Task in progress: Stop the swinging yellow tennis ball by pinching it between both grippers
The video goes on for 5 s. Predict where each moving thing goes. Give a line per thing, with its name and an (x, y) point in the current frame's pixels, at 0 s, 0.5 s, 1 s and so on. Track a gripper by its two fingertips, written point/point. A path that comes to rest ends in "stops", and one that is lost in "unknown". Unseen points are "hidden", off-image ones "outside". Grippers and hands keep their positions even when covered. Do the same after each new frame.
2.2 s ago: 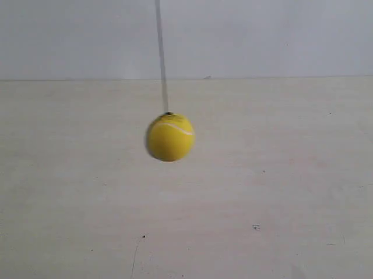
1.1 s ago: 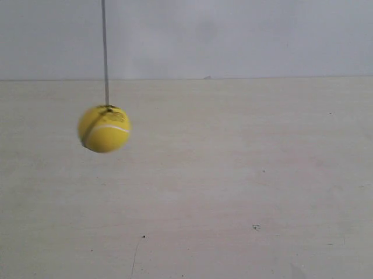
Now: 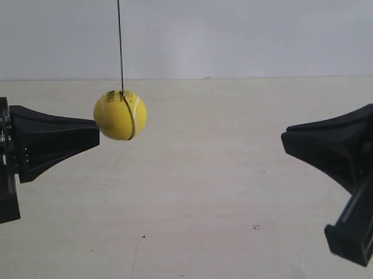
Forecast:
yellow tennis ball: (120, 115) (163, 130) (193, 116) (169, 102) (187, 113) (155, 157) (170, 145) (180, 146) (182, 158) (182, 169) (179, 173)
robot's left gripper: (96, 131)/(97, 133) (103, 135)/(104, 137) (103, 135)/(104, 137) (104, 136)/(105, 138) (105, 136)/(106, 138) (106, 136)/(107, 139) (112, 145)/(113, 147) (121, 136)/(122, 138) (136, 141)/(137, 144) (138, 150)/(139, 152) (143, 161)/(143, 164)
robot's right gripper: (287, 141)/(287, 141) (255, 151)/(255, 151) (207, 122)/(207, 122) (273, 61)/(273, 61) outside (294, 101)/(294, 101) (225, 131)/(225, 131) (206, 126)/(206, 126) (202, 126)/(202, 126) (201, 129)/(201, 129) (204, 139)/(204, 139)

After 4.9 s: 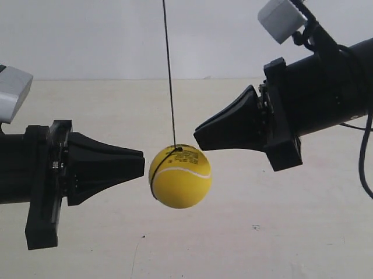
yellow tennis ball: (180, 176) (175, 162) (174, 145) (172, 159) (170, 173) (173, 180) (174, 178) (173, 171) (172, 170) (174, 177) (170, 184)
robot's right gripper: (200, 138)/(200, 138) (214, 143)/(214, 143) (218, 157)/(218, 157) (207, 149)/(207, 149) (196, 163)/(196, 163) (199, 164)/(199, 164) (199, 166)/(199, 166) (199, 166)/(199, 166) (199, 165)/(199, 165) (199, 165)/(199, 165) (186, 184)/(186, 184)

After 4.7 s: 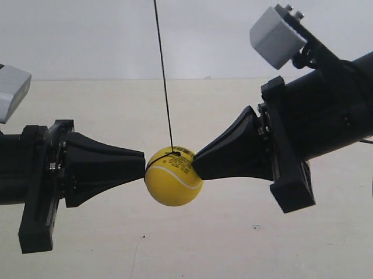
yellow tennis ball: (174, 176) (167, 189) (170, 185) (164, 177) (145, 173) (164, 183) (145, 171) (157, 181) (162, 188) (146, 181) (162, 188)
robot's left gripper: (144, 163)/(144, 166) (144, 165)/(145, 168) (144, 165)/(145, 168) (132, 148)/(132, 151) (78, 114)/(80, 117) (7, 102)/(10, 105) outside outside stops
robot's right gripper: (198, 167)/(198, 167) (186, 184)/(186, 184) (188, 183)/(188, 183) (212, 137)/(212, 137) (252, 103)/(252, 103) (365, 58)/(365, 58) outside outside outside stops

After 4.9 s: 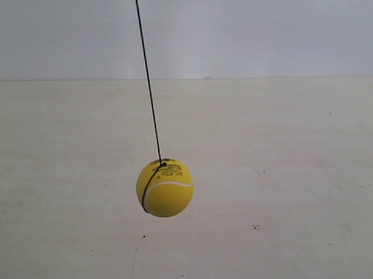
yellow tennis ball: (165, 188) (149, 190) (158, 194) (157, 195) (150, 190) (162, 194) (167, 197) (168, 199) (161, 203) (155, 207) (149, 210)

